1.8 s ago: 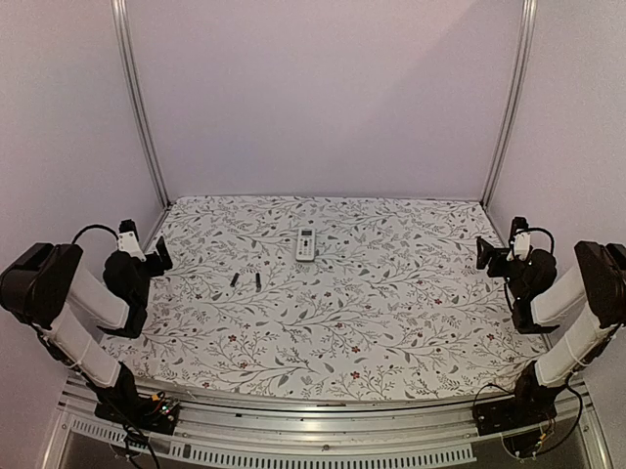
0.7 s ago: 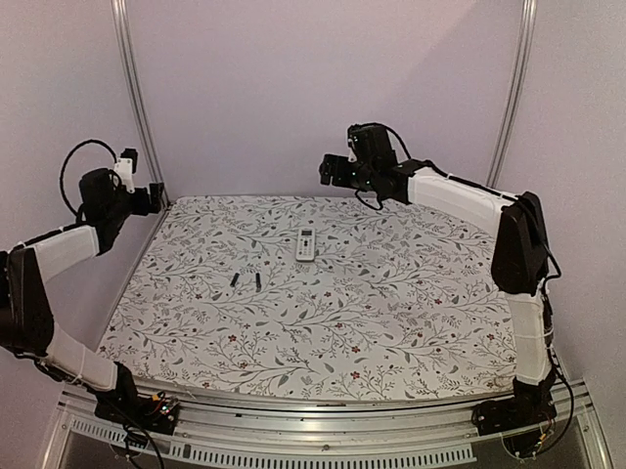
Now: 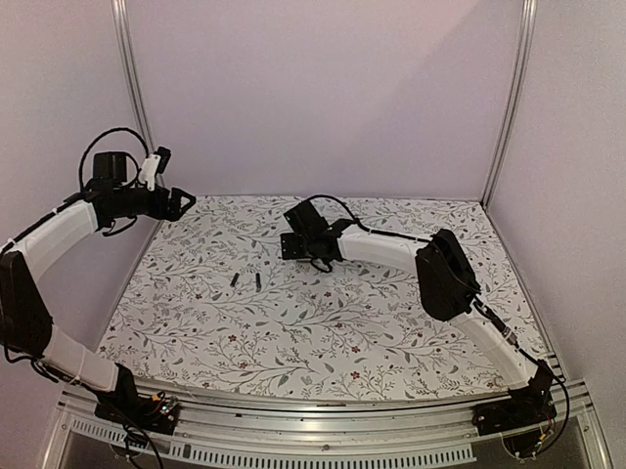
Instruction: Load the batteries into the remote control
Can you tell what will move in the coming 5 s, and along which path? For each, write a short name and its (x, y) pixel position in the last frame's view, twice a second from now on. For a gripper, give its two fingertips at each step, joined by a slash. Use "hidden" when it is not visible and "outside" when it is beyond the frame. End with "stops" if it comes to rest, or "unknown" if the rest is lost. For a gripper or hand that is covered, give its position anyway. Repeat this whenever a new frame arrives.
white remote control: hidden hidden hidden hidden (287, 259) (287, 257) (288, 251) (290, 259) (294, 272) stops
battery cover: hidden hidden hidden hidden hidden hidden (303, 249) (306, 259) (311, 271) (311, 274) (309, 277)
robot's left gripper: (170, 194)/(195, 200) (173, 195)/(197, 202) (197, 211)/(217, 229) (210, 194)/(215, 248) (257, 218)/(255, 269) (263, 236)/(263, 250) (265, 234)/(267, 246) (268, 281)/(269, 288) (271, 285)/(271, 292) (272, 287)/(272, 293) (269, 267)/(274, 301)
robot's right gripper: (289, 244)/(320, 242) (301, 251)/(324, 248) (302, 255)/(318, 252) (297, 244)/(309, 238) (288, 264)/(296, 255) (287, 265)/(294, 256) (289, 256)/(301, 232) (341, 278)/(346, 215) (319, 293)/(312, 237) (315, 279)/(310, 253) (314, 281)/(311, 253)

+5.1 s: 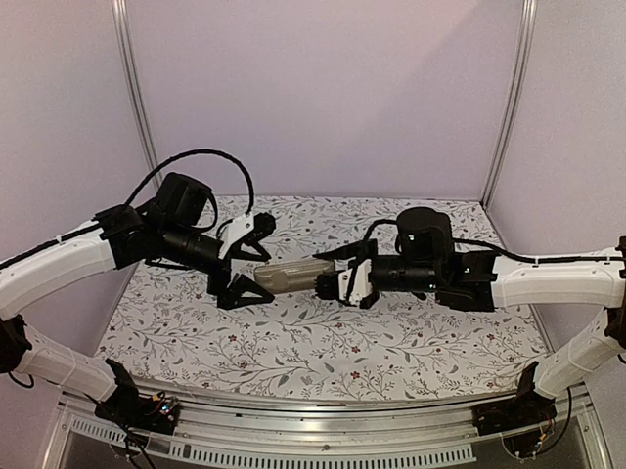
white remote control: (294, 276) (300, 288) (300, 289) (300, 290) (295, 294) (289, 316) (297, 323) stops
battery cover: (308, 278) (311, 289) (311, 289) (311, 290) (306, 291) (301, 312) (309, 320) stops
robot's left gripper: (269, 260)/(272, 299) (276, 258)/(276, 310) (282, 267)/(282, 305) (284, 277)/(283, 303) (281, 283)/(283, 307) (275, 308)/(282, 328) (286, 315)/(292, 334) stops
robot's right gripper: (315, 286)/(313, 258) (318, 307)/(320, 280) (318, 307)/(320, 280) (318, 307)/(320, 280) (316, 296)/(329, 253) (318, 289)/(333, 284) (315, 307)/(324, 308) (317, 318)/(324, 319) (316, 319)/(323, 319) (307, 318)/(310, 318) (330, 312)/(335, 312)

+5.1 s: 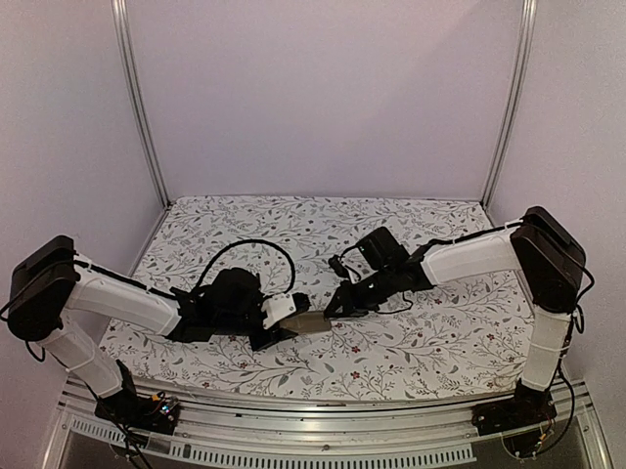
white remote control: (301, 323) (302, 327) (306, 340) (306, 330) (311, 327) (311, 327) (311, 327) (310, 327) (310, 327) (309, 330) (304, 345)
battery cover: (312, 320) (313, 324) (317, 337) (317, 326) (321, 322) (321, 322) (321, 322) (321, 321) (328, 317) (329, 308) (330, 307)
robot's left gripper: (290, 315)/(295, 334) (290, 319)/(295, 338) (291, 335)/(296, 353) (288, 327)/(293, 343) (296, 322)/(300, 337) (296, 323)/(300, 338) (296, 323)/(299, 338) (295, 323)/(299, 338) (295, 323)/(298, 338) (293, 323)/(295, 340) (290, 337)/(290, 355)
robot's right gripper: (325, 315)/(329, 315) (326, 320)/(330, 320) (333, 327)/(338, 327) (332, 316)/(341, 315) (327, 317)/(334, 316) (330, 320)/(335, 319) (327, 322)/(332, 322) (326, 322)/(330, 322) (309, 306)/(316, 307) (335, 289)/(348, 290) (344, 287)/(363, 285)

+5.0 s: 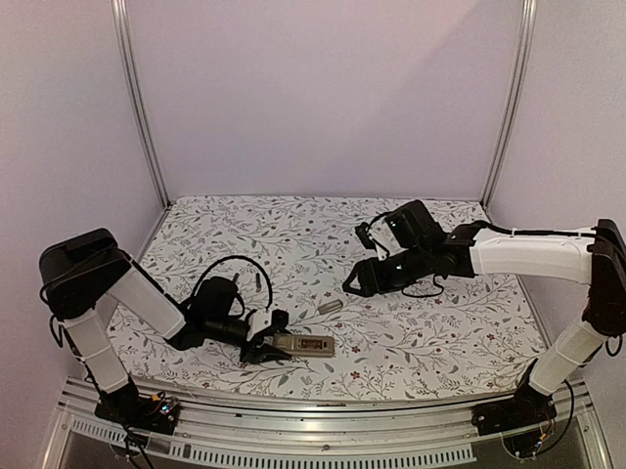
dark battery: (234, 279) (234, 279) (234, 279) (234, 279) hidden hidden hidden hidden (283, 250) (289, 246) (289, 250)
robot's left gripper: (290, 338)/(290, 356) (289, 333)/(290, 360) (292, 302)/(292, 344) (226, 245)/(244, 254) (215, 271)/(238, 275) (221, 279)/(241, 281) (232, 279)/(236, 279) (241, 280)/(242, 281) (279, 250)/(280, 251) (286, 249)/(286, 250) (286, 252)/(286, 253)
robot's right gripper: (344, 288)/(363, 285) (344, 287)/(364, 284) (343, 281)/(364, 276) (335, 243)/(358, 241) (330, 246)/(353, 242) (332, 247)/(354, 243) (331, 251)/(353, 247) (331, 252)/(352, 247) (308, 236)/(320, 234) (290, 255)/(298, 253) (290, 252)/(291, 252)

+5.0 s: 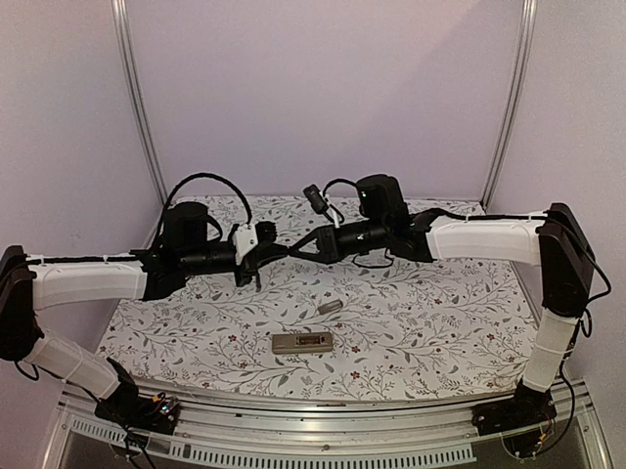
dark battery: (290, 250) (286, 256) (287, 260) (288, 289) (290, 331) (290, 336) (295, 337) (300, 335) (303, 332) (304, 332) (309, 323)
robot's left gripper: (286, 252)/(286, 253) (281, 250)/(285, 267) (283, 259)/(283, 260) (283, 297)/(283, 299) (283, 330)/(283, 332) (283, 337)/(283, 339) (290, 336)/(290, 337) (295, 333)/(295, 335) (297, 331)/(297, 332) (296, 332)/(296, 334) (301, 320)/(301, 321)
robot's right gripper: (290, 252)/(292, 252) (294, 258)/(295, 258) (293, 256)/(295, 256) (326, 284)/(342, 277) (332, 352)/(332, 319) (327, 352)/(325, 328) (328, 354)/(327, 335) (328, 354)/(328, 335) (329, 356)/(329, 331) (327, 341)/(327, 311) (322, 330)/(323, 310)

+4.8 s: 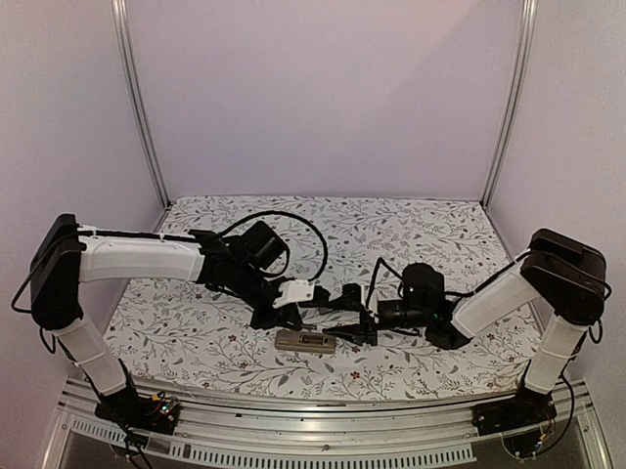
dark battery: (307, 326) (311, 319) (312, 318) (310, 318) (316, 318) (317, 312) (317, 307) (319, 304) (320, 301) (309, 318) (306, 328)
robot's left gripper: (299, 326)/(299, 327) (302, 318)/(302, 320) (304, 317)/(303, 319) (304, 314)/(303, 323) (286, 296)/(281, 319) (303, 298)/(300, 319) (311, 301)/(310, 314) (313, 303)/(312, 310) (313, 305)/(313, 307) (299, 314)/(299, 316) (300, 326)/(300, 328)
robot's right gripper: (323, 331)/(325, 307) (316, 324)/(317, 308) (314, 324)/(315, 317) (314, 322)/(315, 320) (324, 321)/(324, 318) (324, 314)/(324, 312) (324, 311)/(324, 308) (324, 311)/(323, 308) (324, 317)/(324, 302) (323, 338)/(328, 302) (327, 348)/(331, 326)

